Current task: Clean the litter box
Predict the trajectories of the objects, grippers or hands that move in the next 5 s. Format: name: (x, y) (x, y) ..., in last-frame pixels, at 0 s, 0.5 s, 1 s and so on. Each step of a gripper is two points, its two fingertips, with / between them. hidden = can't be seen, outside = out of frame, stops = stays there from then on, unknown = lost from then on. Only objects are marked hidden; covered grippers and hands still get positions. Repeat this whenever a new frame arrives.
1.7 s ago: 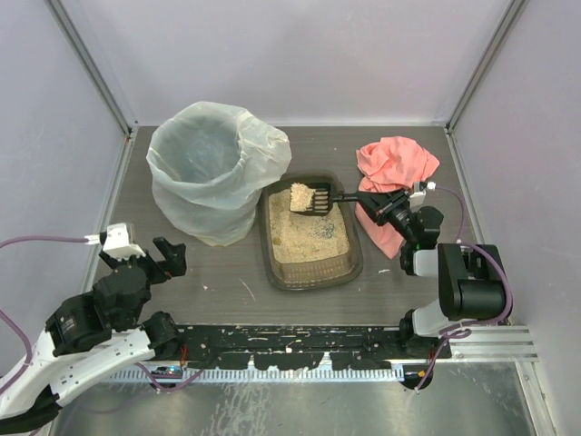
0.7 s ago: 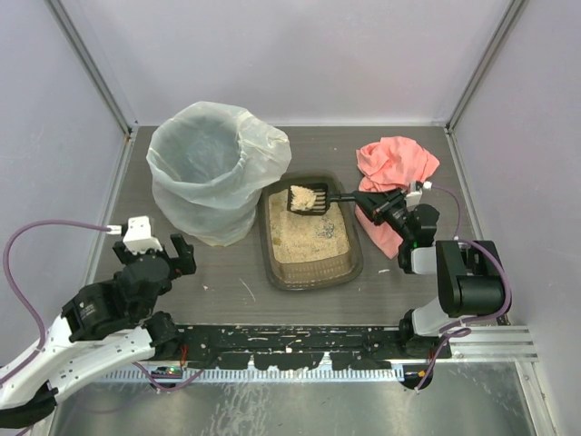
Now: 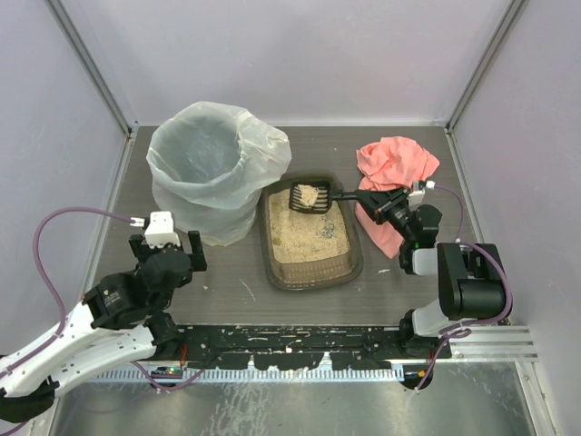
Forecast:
black slotted litter scoop: (322, 197) (323, 196) (324, 195) (324, 195) (325, 194) (326, 194) (329, 176) (307, 140) (262, 121) (236, 118) (212, 116)
beige litter clumps: (308, 194) (309, 195) (311, 196) (310, 197) (309, 195) (310, 194) (312, 176) (287, 143) (241, 133) (216, 148) (194, 162)
robot's right gripper: (356, 191)/(356, 194) (358, 189)/(358, 191) (357, 189)/(358, 192) (358, 189)/(358, 192) (360, 187)/(360, 190) (359, 189)/(359, 191) (370, 181)/(370, 183) (355, 133)/(356, 136) (281, 109)/(285, 112) (244, 112)/(248, 110) (220, 108)/(224, 103)

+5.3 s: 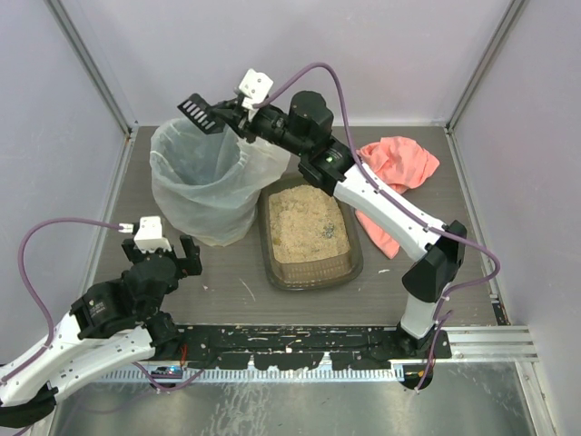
black slotted litter scoop: (211, 114) (245, 115) (303, 138) (324, 194) (326, 206) (322, 204) (323, 199) (325, 196) (328, 199) (327, 204) (326, 205)
robot's right gripper: (215, 110)/(218, 104) (241, 103)/(246, 98) (337, 146)/(343, 144) (332, 189)/(338, 187) (318, 185)/(323, 183) (311, 185)/(316, 182) (315, 180)/(320, 178) (329, 178)/(334, 178) (337, 184)/(341, 185) (341, 192)/(344, 193) (342, 195)/(345, 197)

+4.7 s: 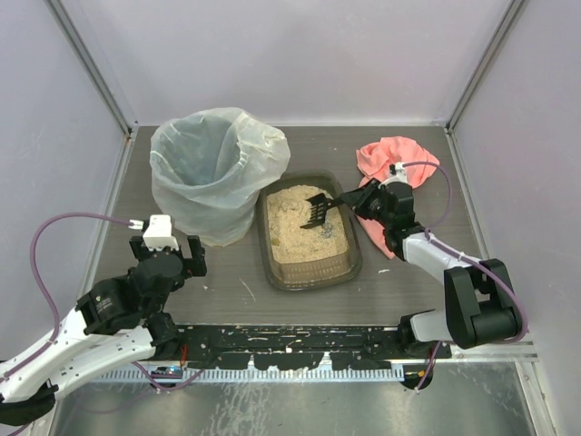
black slotted litter scoop: (327, 206) (326, 204) (323, 203) (323, 203) (323, 202) (322, 201) (321, 201) (323, 201) (328, 198) (329, 171) (305, 143)
small beige litter clump: hidden hidden (301, 204) (304, 204) (307, 204) (309, 204) (310, 200) (312, 198) (314, 195) (313, 167) (289, 141)
robot's right gripper: (341, 196)/(344, 198) (345, 194)/(348, 196) (353, 195)/(355, 197) (361, 190)/(362, 192) (357, 196)/(358, 198) (357, 192)/(357, 195) (358, 195)/(358, 198) (358, 192)/(358, 194) (362, 196)/(362, 199) (372, 175)/(372, 178) (342, 120)/(343, 123)

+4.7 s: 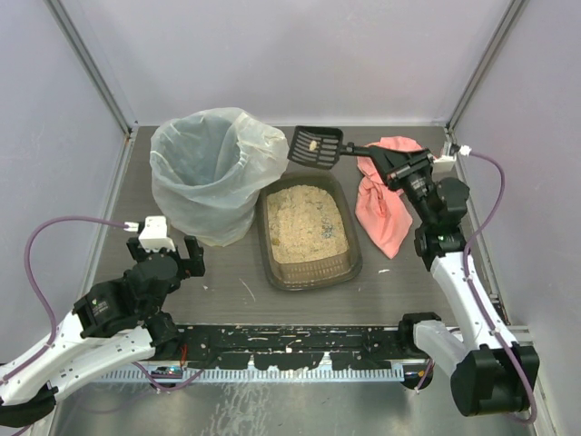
black slotted litter scoop: (329, 149) (284, 137) (240, 125) (220, 129) (212, 125) (267, 111) (321, 171) (325, 187) (323, 193) (308, 189) (295, 191)
small beige litter clump: (312, 145) (268, 137) (224, 130) (201, 157) hidden hidden hidden hidden hidden hidden hidden
robot's left gripper: (165, 248)/(201, 247) (154, 251)/(191, 247) (147, 251)/(184, 244) (144, 253)/(181, 246) (145, 252)/(183, 246) stops
robot's right gripper: (370, 148)/(371, 151) (316, 109)/(317, 111) (267, 109)/(270, 110) (238, 115)/(242, 113) (225, 115)/(228, 110) (287, 106)/(292, 101) (337, 164)/(342, 161) (329, 181)/(335, 179) (318, 172)/(323, 170) (308, 172)/(313, 169) (306, 174)/(310, 171)

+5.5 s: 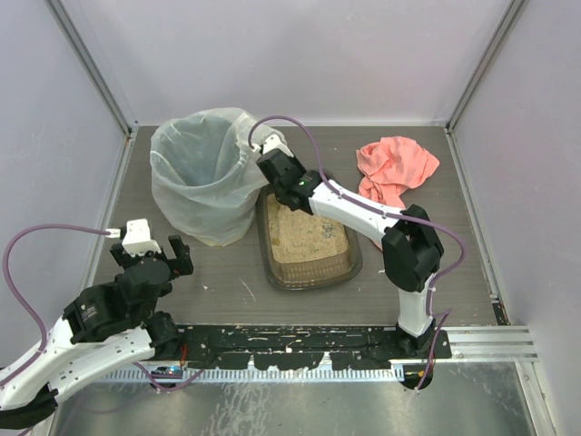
black slotted litter scoop: (292, 193) (296, 190) (310, 190) (318, 191) (317, 192) (316, 193) (317, 197) (320, 201) (322, 203) stops
robot's right gripper: (303, 174)/(308, 171) (300, 173)/(304, 170) (299, 171)/(304, 169) (319, 168)/(323, 167) (330, 170)/(334, 171) (328, 177)/(331, 178) (330, 183)/(333, 184) (336, 184)/(339, 185) (347, 191)/(348, 193) (349, 195)/(349, 198) (352, 194)/(352, 196)

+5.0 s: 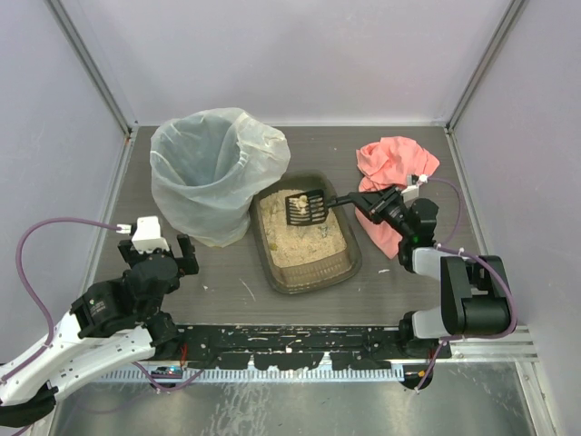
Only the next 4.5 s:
black slotted litter scoop: (319, 206) (325, 203) (328, 201) (326, 202) (324, 201) (322, 196) (316, 167) (281, 152) (246, 137) (219, 123)
beige litter clumps: (301, 203) (305, 200) (308, 200) (305, 201) (306, 200) (304, 196) (297, 168) (264, 162) (230, 157) (203, 154)
robot's right gripper: (351, 194)/(352, 196) (358, 192)/(359, 194) (360, 192)/(361, 193) (363, 192)/(364, 194) (357, 191)/(358, 193) (357, 186)/(358, 188) (355, 152)/(356, 155) (288, 119)/(290, 121) (259, 117)/(263, 116) (231, 111)/(235, 106)

